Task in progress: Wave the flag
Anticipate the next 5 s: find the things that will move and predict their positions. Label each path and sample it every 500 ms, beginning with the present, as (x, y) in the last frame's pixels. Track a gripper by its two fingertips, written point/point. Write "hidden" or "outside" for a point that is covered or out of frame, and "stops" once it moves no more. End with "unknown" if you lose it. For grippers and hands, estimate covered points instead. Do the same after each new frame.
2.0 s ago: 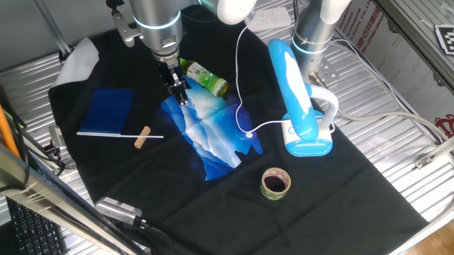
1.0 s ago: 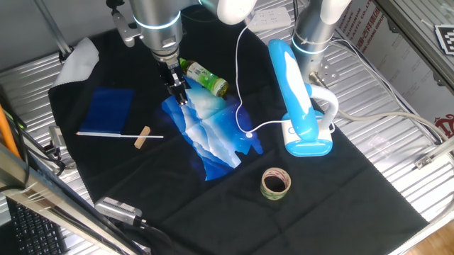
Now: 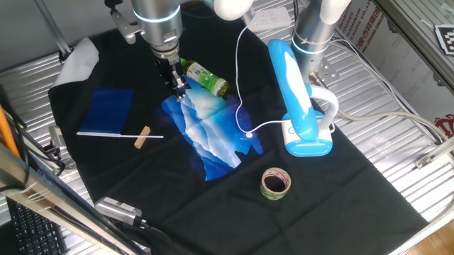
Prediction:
gripper: (178, 99)/(172, 92) (175, 96)/(175, 96) (175, 97)/(175, 97) (173, 100)/(173, 100) (162, 107)/(162, 107) (160, 112)/(160, 112) (156, 116)/(156, 116) (152, 121)/(152, 121) (149, 125)/(149, 125) (145, 127)/(145, 127) (146, 129)/(146, 129)

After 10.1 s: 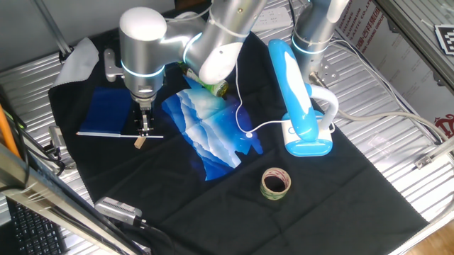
blue flag with white pole: (111, 115) (111, 115) (111, 115) (111, 115) (111, 115) (111, 115) (111, 115) (111, 115) (111, 115) (111, 115) (103, 123)
gripper: (144, 135)/(143, 130) (144, 142)/(144, 137) (145, 141)/(145, 136) (147, 141)/(146, 136) (149, 140)/(149, 135) (149, 140)/(149, 136) stops

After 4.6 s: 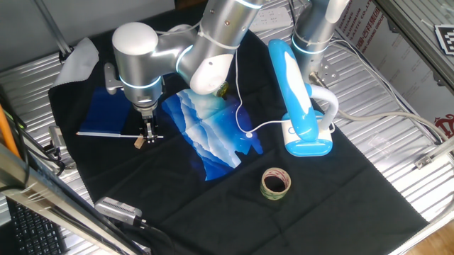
blue flag with white pole: (111, 115) (101, 124) (96, 130) (99, 130) (101, 130) (105, 130) (110, 130) (115, 132) (118, 131) (119, 127) (120, 123)
gripper: (150, 142)/(149, 137) (150, 140)/(150, 139) (150, 140)/(150, 139) (150, 139)/(150, 139) (151, 135)/(150, 135) (153, 131)/(153, 130) (156, 129)/(156, 128) (160, 128)/(160, 127) (164, 119)/(164, 118) (167, 112)/(167, 111) (168, 105)/(168, 104)

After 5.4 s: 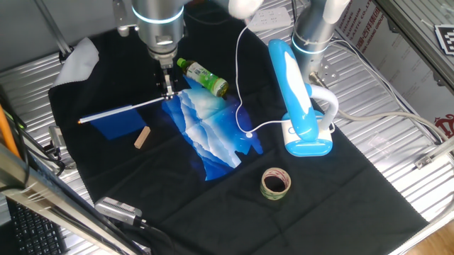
blue flag with white pole: (121, 120) (120, 119) (119, 119) (119, 118) (112, 118) (101, 131) (126, 113) (126, 104) (126, 109) (125, 113) (124, 115)
gripper: (167, 98)/(167, 97) (165, 94)/(165, 93) (165, 94)/(165, 93) (165, 94)/(165, 93) (156, 98)/(156, 97) (150, 101)/(149, 100) (171, 82)/(170, 81) (171, 82)/(171, 81) (172, 81)/(172, 81) (169, 85)/(169, 85) (169, 90)/(169, 89)

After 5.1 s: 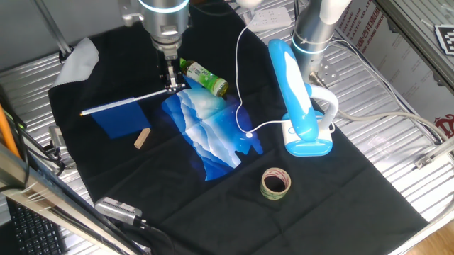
blue flag with white pole: (123, 115) (122, 120) (121, 123) (122, 128) (124, 132) (124, 135) (124, 137) (123, 139) stops
gripper: (170, 91)/(170, 90) (168, 101)/(168, 101) (170, 105)/(170, 104) (170, 108)/(170, 107) (172, 115)/(171, 114) (170, 118)/(170, 117) (169, 121)/(169, 120) (168, 126)/(168, 125) stops

